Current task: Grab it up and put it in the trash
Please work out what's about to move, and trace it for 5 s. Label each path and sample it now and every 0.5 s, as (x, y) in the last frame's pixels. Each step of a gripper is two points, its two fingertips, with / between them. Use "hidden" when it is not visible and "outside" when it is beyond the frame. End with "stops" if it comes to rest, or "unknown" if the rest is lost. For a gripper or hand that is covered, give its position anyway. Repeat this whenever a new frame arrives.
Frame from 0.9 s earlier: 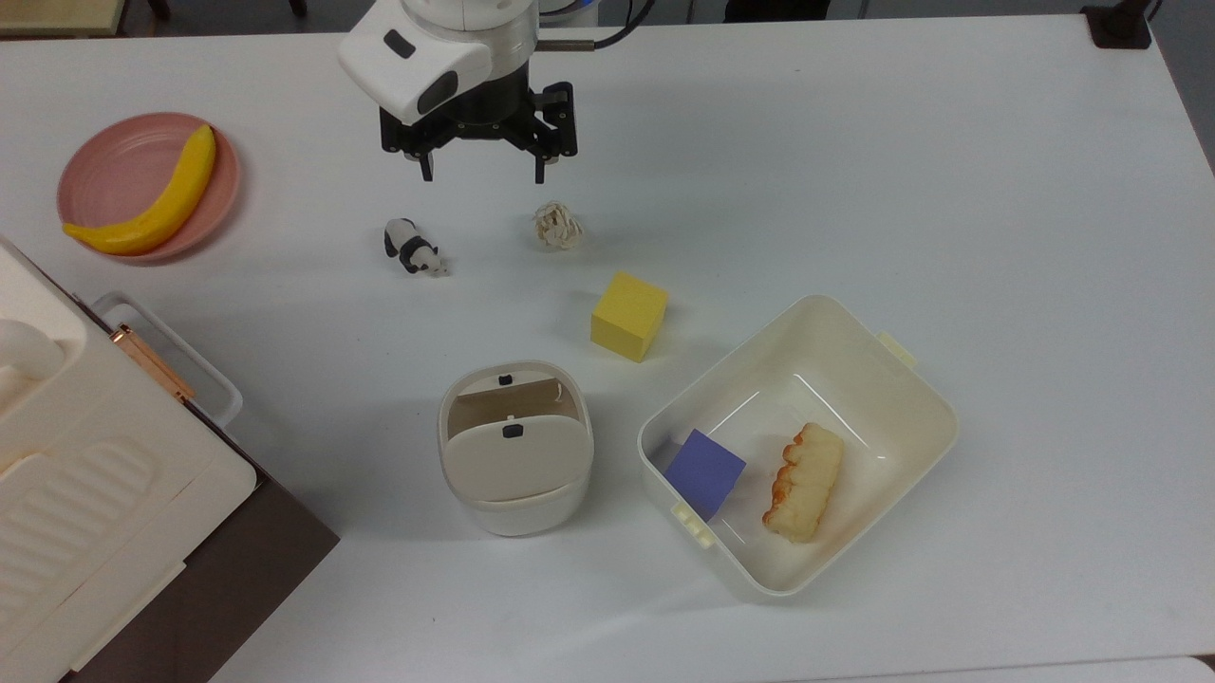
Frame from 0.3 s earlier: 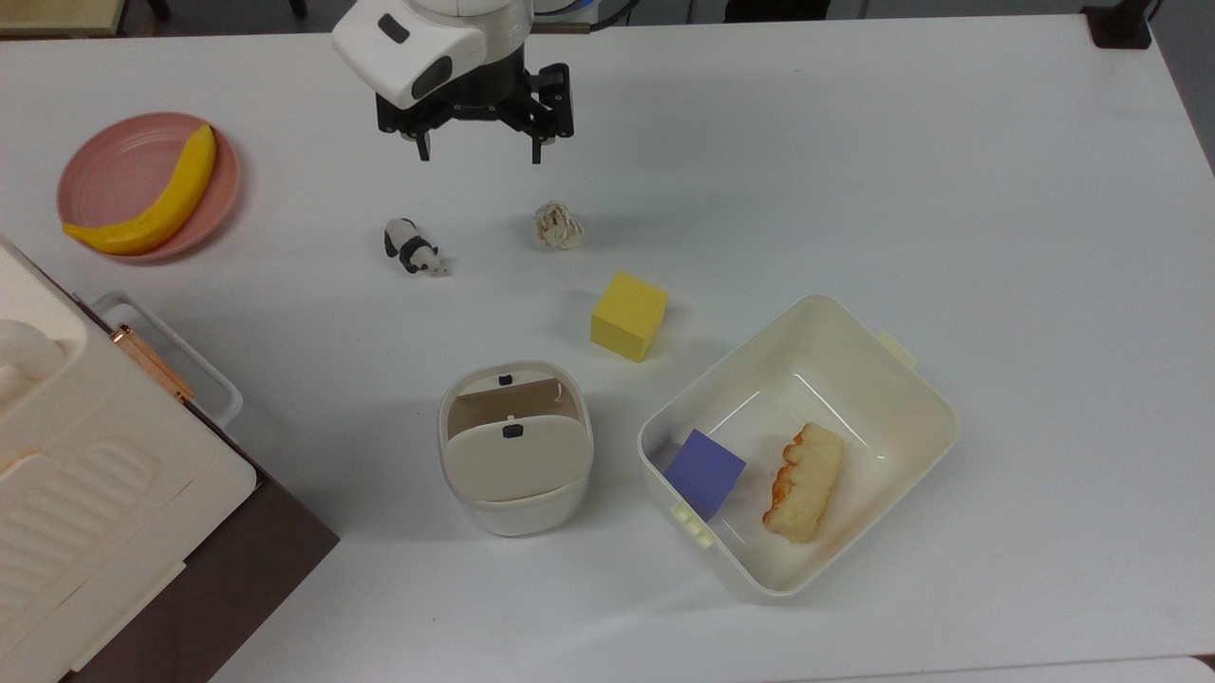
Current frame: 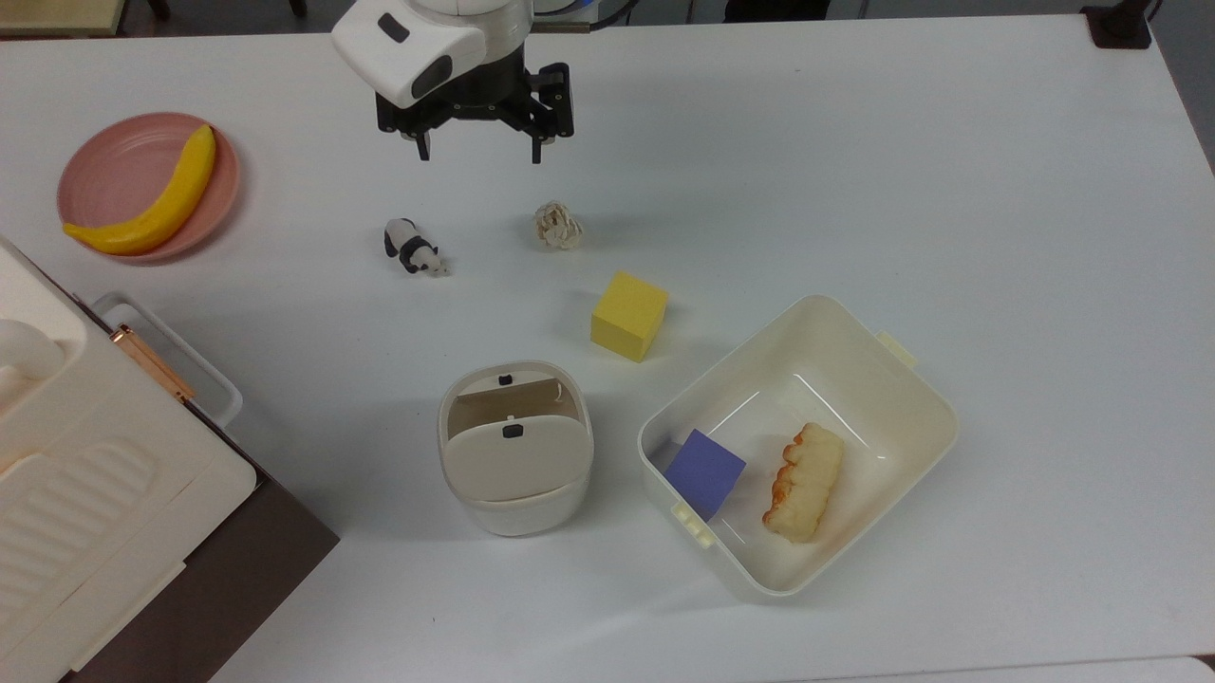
crumpled paper ball: (558, 226) (558, 226) (558, 226) (558, 226) (558, 226) hidden hidden (495, 211) (456, 321) hidden hidden
gripper: (430, 153)/(530, 155) (430, 154)/(530, 155) (460, 163)/(554, 154) (498, 177)/(578, 157) (518, 204)/(591, 182) (535, 233)/(594, 214) (560, 238)/(578, 232) (495, 213)/(513, 210) (443, 328)/(480, 327) (443, 364)/(551, 368) (447, 257)/(546, 265)

